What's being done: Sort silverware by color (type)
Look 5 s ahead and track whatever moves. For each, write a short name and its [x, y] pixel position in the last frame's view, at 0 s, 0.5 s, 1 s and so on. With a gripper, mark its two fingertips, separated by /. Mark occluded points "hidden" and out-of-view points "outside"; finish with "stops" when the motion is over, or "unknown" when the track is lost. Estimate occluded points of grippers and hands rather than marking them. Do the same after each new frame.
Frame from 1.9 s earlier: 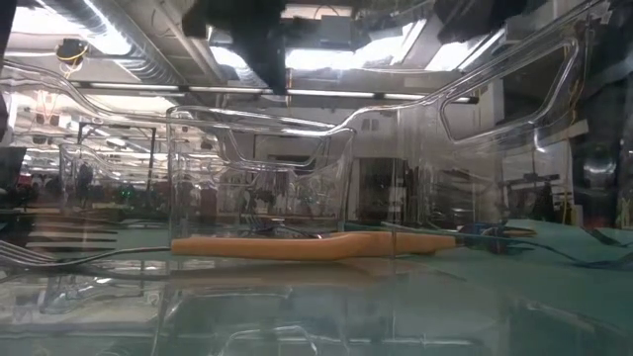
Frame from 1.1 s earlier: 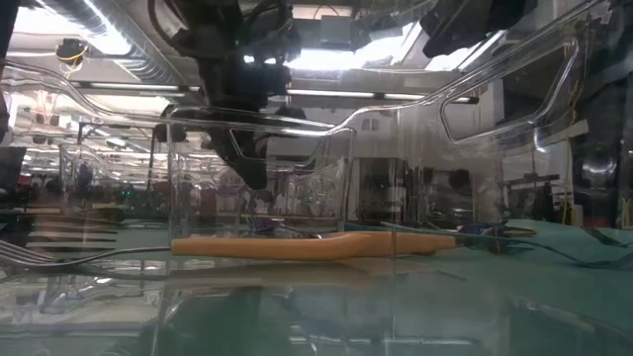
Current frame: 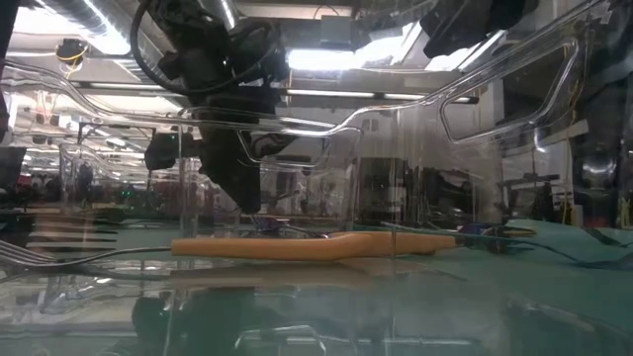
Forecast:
clear plastic bin: [270, 176] [270, 176] [271, 176] [278, 176] [288, 177] stops
robot's left gripper: [258, 209]/[254, 210] [258, 209]/[255, 210] [258, 209]/[255, 210] [264, 206]/[256, 209] [278, 196]/[265, 201] [285, 124]/[276, 127] [279, 82]/[275, 80] stops
robot's right gripper: [440, 46]/[429, 54] [440, 46]/[429, 54] [440, 46]/[428, 54] [440, 46]/[429, 54] [440, 46]/[429, 54] [453, 26]/[445, 36] [534, 94]/[536, 99] [560, 112]/[564, 114] [593, 174]/[599, 174] [573, 186]/[579, 186] [618, 205]/[621, 201]

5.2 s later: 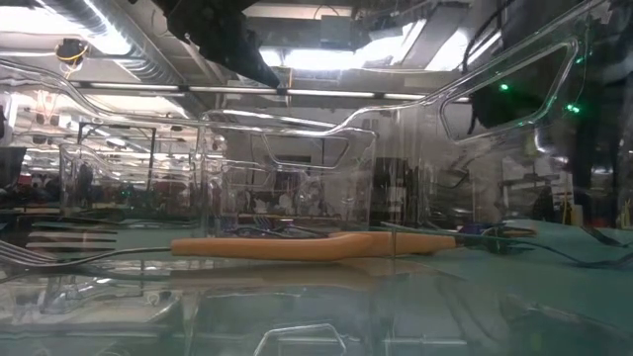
black fork: [607, 238] [607, 238] [607, 238] [605, 238] [604, 237] [587, 219] [559, 189] [471, 150] [396, 112] [342, 85] [314, 49]
robot's left gripper: [278, 84]/[274, 82] [277, 84]/[274, 82] [277, 84]/[274, 82] [277, 84]/[274, 82] [277, 85]/[274, 82] [277, 81]/[273, 78] [257, 30]/[254, 24] [251, 23]/[248, 13] [249, 26]/[251, 11] [258, 37]/[264, 22] [294, 62]/[302, 46]
robot's right gripper: outside outside outside outside outside outside [554, 207]/[554, 207] [452, 138]/[452, 138] [378, 96]/[378, 96] [339, 85]/[339, 85] [306, 39]/[306, 39]

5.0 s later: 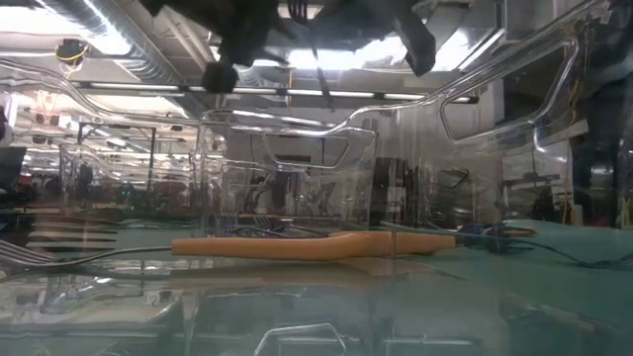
black fork: [314, 49] [311, 43] [306, 41] [304, 41] [304, 41] [303, 41] [302, 51] [280, 66] [217, 101] [177, 132] [163, 157]
robot's left gripper: [294, 62]/[302, 46] [311, 57]/[319, 40] [312, 57]/[319, 40] [318, 44]/[319, 41] [322, 37]/[322, 36] [322, 43]/[322, 43] [319, 52]/[319, 52] [293, 66]/[293, 66] [230, 108]/[230, 108] [191, 134]/[191, 134] [192, 148]/[192, 147]
robot's right gripper: [306, 39]/[306, 39] [305, 21]/[305, 21] [299, 9]/[299, 9] [300, 12]/[300, 12] [300, 12]/[300, 12] [305, 23]/[296, 2] [333, 43]/[325, 29] [344, 85]/[336, 74] [340, 112]/[335, 107] [342, 127]/[339, 125] [340, 126]/[338, 124]

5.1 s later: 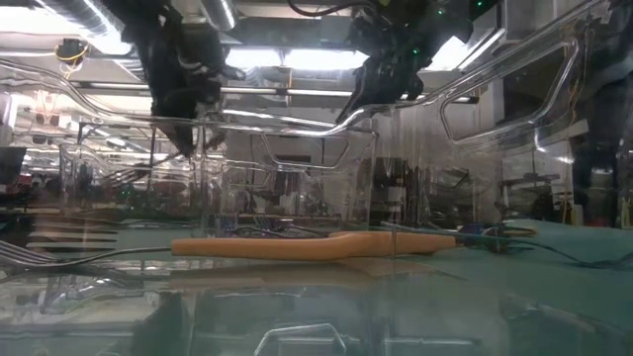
black fork: [164, 161] [167, 188] [168, 205] [168, 207] [168, 207] [168, 207] [168, 207] [168, 209] [168, 215] stops
robot's left gripper: [192, 155]/[192, 154] [186, 187]/[186, 187] [181, 202]/[181, 202] [181, 202]/[182, 203] [181, 202]/[182, 203] [183, 202]/[185, 202] [183, 202]/[185, 202] [183, 202]/[185, 202] [187, 202]/[189, 202] [188, 202]/[191, 202] [193, 195]/[195, 195]
robot's right gripper: [341, 126]/[338, 124] [340, 126]/[338, 124] [340, 126]/[338, 124] [340, 126]/[338, 124] [350, 136]/[347, 134] [375, 156]/[373, 155] [367, 175]/[366, 175] [373, 217]/[369, 216] [380, 232]/[375, 230] [381, 241]/[376, 239] [378, 240]/[378, 240]

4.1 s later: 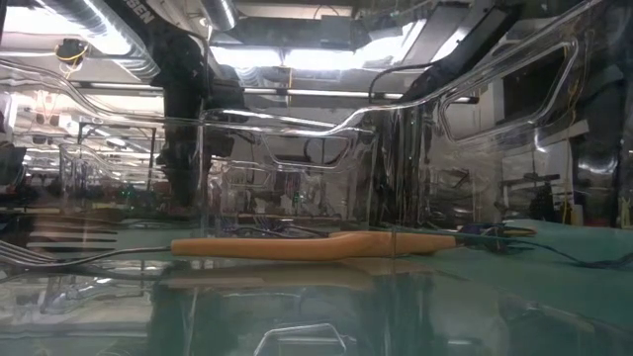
black fork: [398, 220] [397, 217] [396, 214] [396, 212] [379, 185] [361, 158] [343, 136] [323, 124] [312, 111] [306, 103] [304, 101]
robot's left gripper: [188, 202]/[190, 202] [190, 202]/[192, 202] [195, 190]/[197, 189] [204, 173]/[206, 171] [215, 166]/[218, 163] [238, 158]/[240, 154] [278, 129]/[281, 124] [289, 107]/[291, 99] [293, 102]/[296, 93] [289, 99]/[293, 89] [286, 99]/[290, 89]
robot's right gripper: [381, 236]/[376, 234] [380, 241]/[377, 239] [378, 240]/[378, 240] [378, 214]/[378, 214] [361, 174]/[361, 174] [356, 145]/[356, 145] [325, 123]/[325, 123] [307, 123]/[307, 123] [301, 112]/[301, 112] [294, 103]/[294, 103] [293, 103]/[293, 103]

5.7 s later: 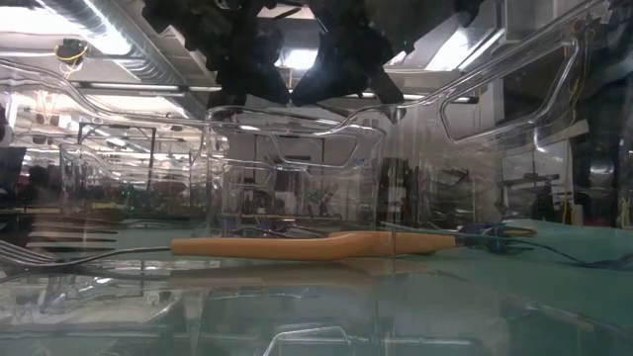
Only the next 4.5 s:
black fork: [304, 101] [303, 101] [297, 104] [287, 112] [254, 122] [208, 133] [161, 144] [157, 158] [153, 177] [150, 188]
robot's left gripper: [288, 98]/[288, 97] [290, 95]/[290, 95] [292, 99]/[292, 99] [292, 108]/[292, 108] [267, 123]/[267, 123] [179, 136]/[179, 136] [161, 147]/[161, 147] [151, 158]/[151, 158] [149, 176]/[149, 177] [146, 188]/[146, 188]
robot's right gripper: [294, 103]/[293, 103] [295, 106]/[292, 100] [305, 99]/[301, 91] [336, 108]/[332, 101] [347, 112]/[344, 105] [344, 115]/[341, 108] [343, 117]/[340, 110] [339, 120]/[336, 113] stops

